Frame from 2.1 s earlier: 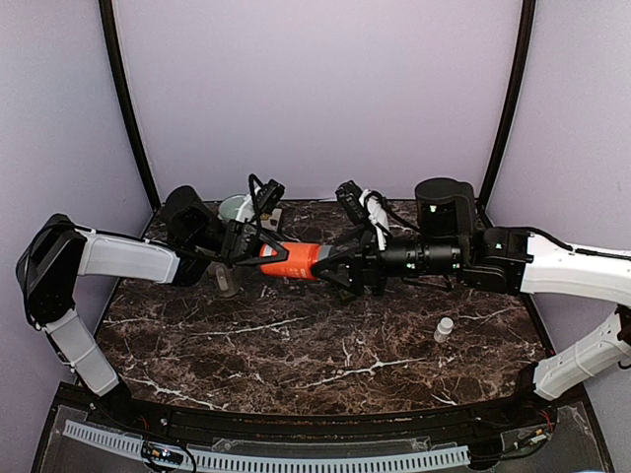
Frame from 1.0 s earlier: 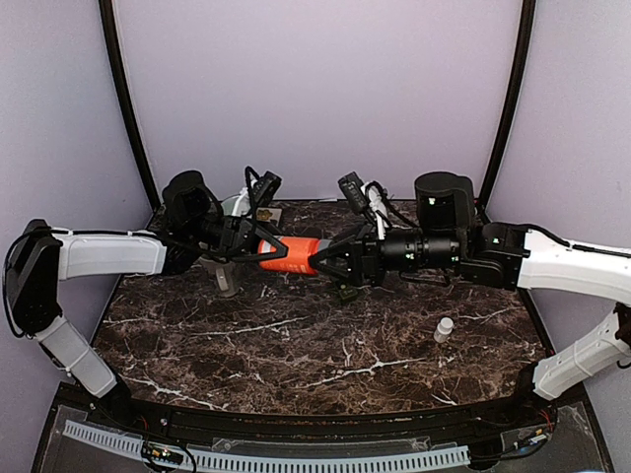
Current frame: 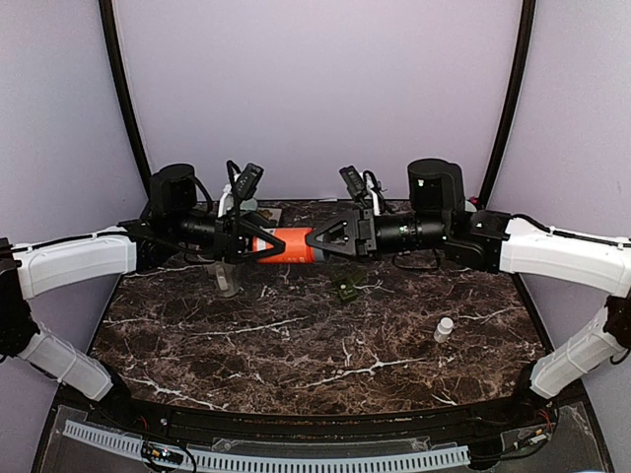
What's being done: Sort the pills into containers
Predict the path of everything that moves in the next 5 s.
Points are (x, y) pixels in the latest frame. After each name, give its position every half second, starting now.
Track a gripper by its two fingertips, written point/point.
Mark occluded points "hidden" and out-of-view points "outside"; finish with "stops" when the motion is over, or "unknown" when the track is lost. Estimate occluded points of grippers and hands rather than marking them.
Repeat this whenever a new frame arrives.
orange pill bottle: (284, 245) (281, 238) (284, 228) (286, 228) (287, 232) (286, 232) (286, 234) (287, 235) (288, 235) stops
grey bottle cap: (317, 245) (316, 235) (319, 228) (322, 233) (322, 233) (321, 233) (321, 234) (323, 236) (324, 235) (325, 236) (327, 240)
robot's left gripper: (292, 241)/(285, 249) (289, 232)/(282, 242) (291, 221)/(282, 229) (294, 223)/(283, 229) (295, 228)/(283, 231) (294, 229)/(281, 230) (294, 232)/(282, 233) (296, 234)/(283, 235) stops
robot's right gripper: (305, 241)/(314, 246) (304, 228)/(310, 239) (308, 225)/(314, 230) (311, 232)/(319, 230) (311, 233)/(321, 229) (310, 232)/(320, 225) (310, 236)/(321, 227) (308, 239)/(320, 227) (309, 237)/(322, 225) stops

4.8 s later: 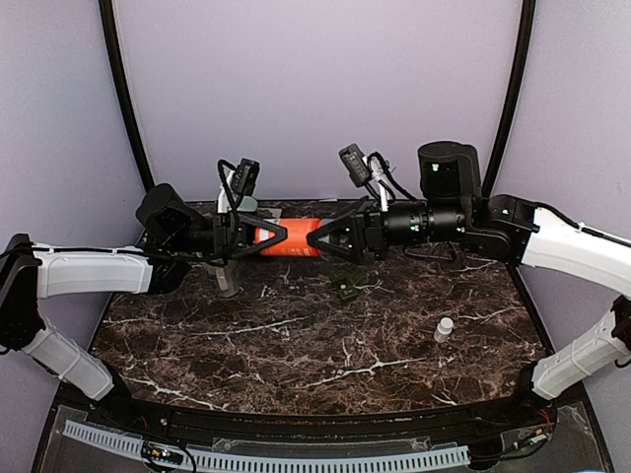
robot's right gripper: (309, 238)/(324, 224) (313, 234)/(329, 219) (314, 236)/(329, 221) (312, 238)/(327, 223) (313, 229)/(329, 212) (338, 222)/(352, 204) (340, 248)/(353, 228) (337, 246)/(349, 227) (333, 246)/(345, 229) (332, 246)/(342, 230) (328, 252)/(339, 236)

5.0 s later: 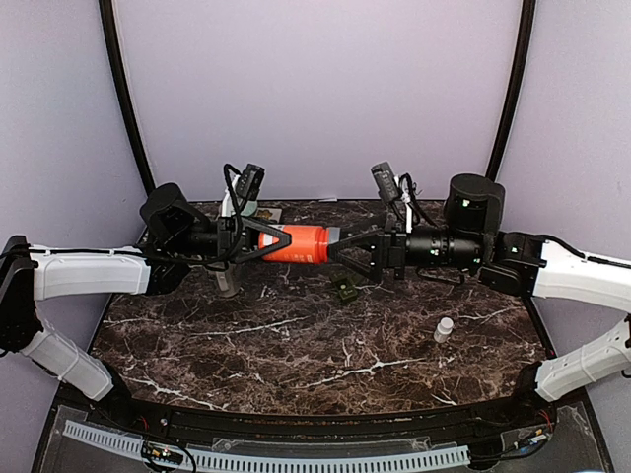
orange pill bottle: (294, 243) (293, 242) (292, 241) (290, 239) (289, 239) (286, 236) (283, 233) (283, 232) (282, 230) (278, 228) (274, 231)
grey bottle cap: (333, 244) (331, 243) (330, 242) (329, 240) (326, 242) (324, 238) (321, 234) (322, 232) (322, 230) (319, 227) (313, 226)
robot's left gripper: (299, 239)/(289, 240) (299, 239)/(289, 240) (298, 237)/(288, 239) (298, 235)/(287, 236) (297, 237)/(285, 237) (293, 234)/(281, 237) (292, 230)/(279, 234) (291, 222)/(281, 230) (290, 222)/(282, 236) (283, 216)/(279, 238) (276, 222)/(279, 246)
robot's right gripper: (329, 251)/(339, 235) (327, 253)/(336, 240) (325, 253)/(331, 243) (323, 252)/(330, 241) (320, 257)/(328, 243) (315, 253)/(323, 243) (314, 242)/(322, 238) (313, 233)/(320, 236) (313, 235)/(318, 244) (310, 227)/(313, 243) (304, 224)/(308, 242)

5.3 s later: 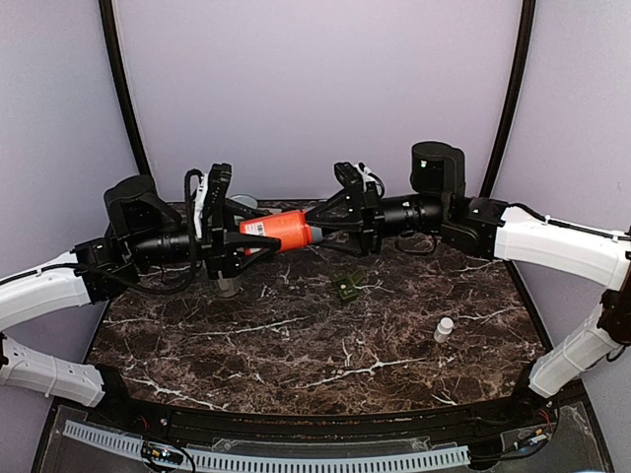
orange pill bottle: (275, 232) (279, 239) (279, 241) (278, 240) (270, 244) (255, 250) (232, 240) (222, 238) (218, 242) stops
grey bottle cap: (314, 226) (316, 230) (314, 266) (310, 314) (299, 329) (283, 315) (285, 319) hidden hidden hidden hidden
robot's left gripper: (276, 222)/(281, 246) (278, 231)/(284, 254) (277, 232)/(282, 252) (273, 230)/(277, 248) (256, 228)/(260, 242) (249, 244)/(254, 256) (223, 230)/(229, 241) (215, 232)/(222, 241) (210, 236)/(218, 244) stops
robot's right gripper: (304, 222)/(309, 240) (306, 227)/(313, 244) (309, 224)/(319, 239) (313, 219)/(325, 232) (331, 233)/(347, 240) (323, 298)/(346, 288) (295, 319)/(320, 297) (276, 325)/(301, 303) (272, 326)/(296, 305) (276, 328)/(299, 309) (280, 325)/(293, 313)

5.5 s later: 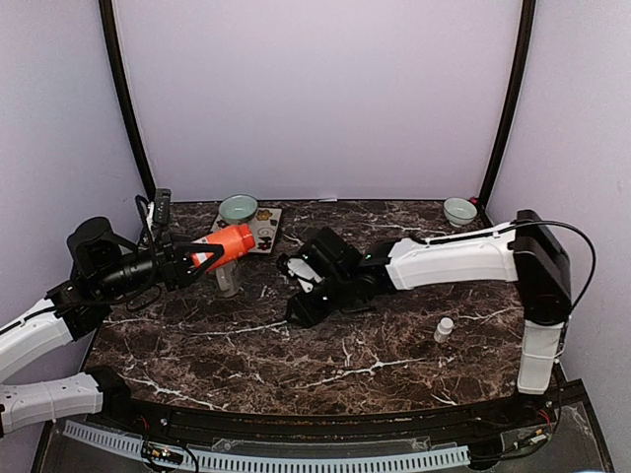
orange pill bottle: (223, 246) (237, 246) (246, 243) (248, 238) (249, 236) (248, 232) (247, 231) (247, 229) (245, 227) (244, 227) (247, 210)
grey bottle cap: hidden (315, 246) (310, 232) (298, 227) (291, 226) (291, 225) (291, 225) (288, 220) (283, 216) (278, 217) (280, 196)
robot's left gripper: (216, 242)/(221, 249) (238, 241)/(235, 249) (247, 237)/(238, 243) (251, 230)/(241, 236) (253, 230)/(242, 236) (252, 225)/(241, 231) (252, 225)/(241, 231) (250, 222)/(239, 228) (250, 221)/(238, 228) (249, 222)/(238, 228) (250, 211)/(240, 219)
robot's right gripper: (289, 317)/(304, 306) (308, 256)/(320, 251) (308, 226)/(316, 225) (291, 233)/(300, 231) (284, 226)/(290, 226) (283, 223)/(289, 224) (284, 226)/(293, 225) (281, 221)/(290, 221) (277, 212)/(285, 214) (271, 217)/(279, 218) (269, 202)/(278, 204)

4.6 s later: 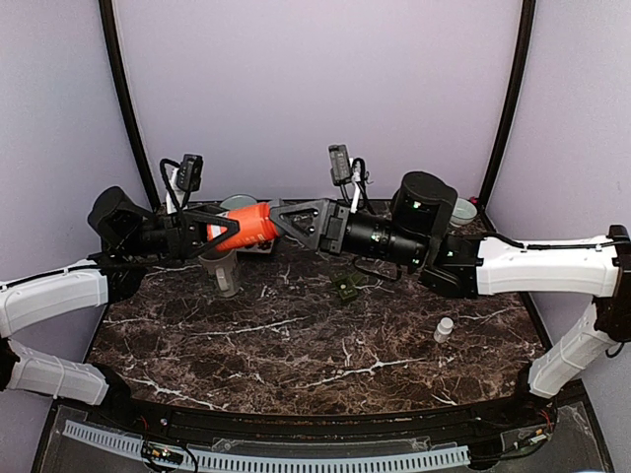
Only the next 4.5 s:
orange pill bottle: (244, 227) (248, 206) (249, 200) (250, 201) (252, 207) (255, 214) (258, 217) (261, 220) (257, 216) (250, 209)
grey bottle cap: (277, 217) (280, 192) (282, 185) (282, 186) (280, 192) (279, 196) (278, 196) (277, 195) (272, 189) (266, 182)
robot's left gripper: (249, 221)/(237, 227) (252, 204)/(243, 213) (251, 194)/(250, 207) (249, 192)/(256, 208) (248, 198)/(261, 219) (246, 208)/(267, 232) (246, 211)/(270, 234) (250, 216)/(276, 234) (248, 211)/(275, 231) (239, 204)/(268, 224)
robot's right gripper: (270, 216)/(278, 217) (270, 193)/(279, 196) (271, 181)/(279, 189) (272, 179)/(278, 192) (270, 183)/(277, 198) (267, 191)/(276, 207) (265, 192)/(275, 208) (267, 193)/(279, 208) (269, 189)/(281, 204) (256, 215)/(277, 232)

